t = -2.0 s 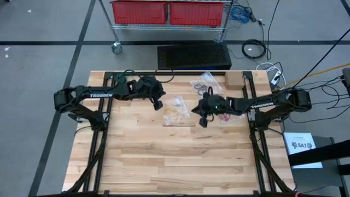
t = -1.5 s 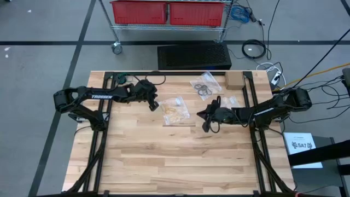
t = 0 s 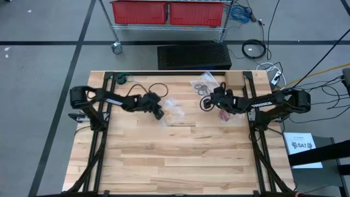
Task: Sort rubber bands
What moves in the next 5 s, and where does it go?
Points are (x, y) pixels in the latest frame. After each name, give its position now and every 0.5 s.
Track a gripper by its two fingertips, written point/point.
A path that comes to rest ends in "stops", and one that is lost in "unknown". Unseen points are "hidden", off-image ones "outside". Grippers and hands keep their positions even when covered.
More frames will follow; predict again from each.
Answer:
clear bag of yellow rubber bands: (170, 112) (165, 118) (162, 118) (158, 116) (155, 115) (152, 114) (151, 112) (150, 111) stops
clear bag of black rubber bands: (206, 85) (206, 85) (206, 85) (206, 85) (206, 85) (206, 85) (205, 85) (204, 85) (201, 89) (194, 100) (188, 111)
robot's left gripper: (160, 109)/(160, 109) (164, 107)/(164, 107) (163, 111)/(163, 111) (150, 105)/(150, 105) (160, 106)/(160, 106) (162, 108)/(162, 108) (161, 109)/(161, 109) (158, 103)/(158, 103) (158, 100)/(158, 100) (160, 103)/(160, 103) (158, 109)/(158, 109)
robot's right gripper: (210, 94)/(210, 94) (209, 93)/(209, 93) (206, 95)/(206, 95) (206, 96)/(206, 96) (201, 101)/(201, 101) (207, 93)/(207, 93) (209, 87)/(209, 87) (204, 85)/(204, 85) (192, 95)/(192, 95) (186, 116)/(186, 116) (184, 114)/(184, 114)

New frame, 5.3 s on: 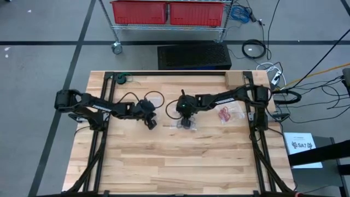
clear bag of red rubber bands: (229, 109) (229, 109) (229, 109) (229, 109) (229, 109) (229, 109) (228, 110) (223, 115) (214, 123) (211, 125) (211, 121)
robot's left gripper: (155, 115)/(155, 115) (157, 115)/(157, 115) (151, 116)/(151, 116) (154, 118)/(154, 118) (154, 114)/(154, 114) (154, 111)/(154, 111) (160, 109)/(160, 109) stops
robot's right gripper: (180, 114)/(180, 114) (178, 113)/(178, 113) (177, 117)/(177, 117) (175, 118)/(175, 118) (172, 117)/(172, 117) (192, 110)/(192, 110) (221, 107)/(221, 107) (207, 121)/(207, 121) (208, 131)/(208, 131) (214, 123)/(214, 123) (217, 115)/(217, 115)

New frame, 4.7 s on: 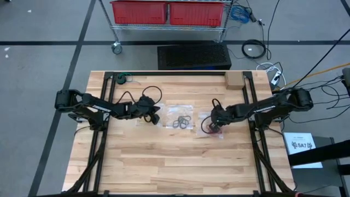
clear bag of red rubber bands: (211, 125) (211, 118) stops
robot's left gripper: (160, 108)/(160, 108) (160, 107)/(160, 107) (160, 107)/(160, 107) (160, 107)/(160, 107) (148, 89)/(149, 90) (141, 91)/(142, 91) (137, 93)/(137, 94) (138, 94)/(138, 95) (136, 93)/(136, 94) (133, 91)/(133, 91) (132, 92)/(132, 92)
robot's right gripper: (216, 121)/(216, 121) (217, 114)/(217, 114) (216, 113)/(216, 113) (216, 111)/(216, 111) (217, 103)/(217, 103) (219, 91)/(219, 91) (226, 92)/(226, 92) (222, 94)/(222, 94) stops

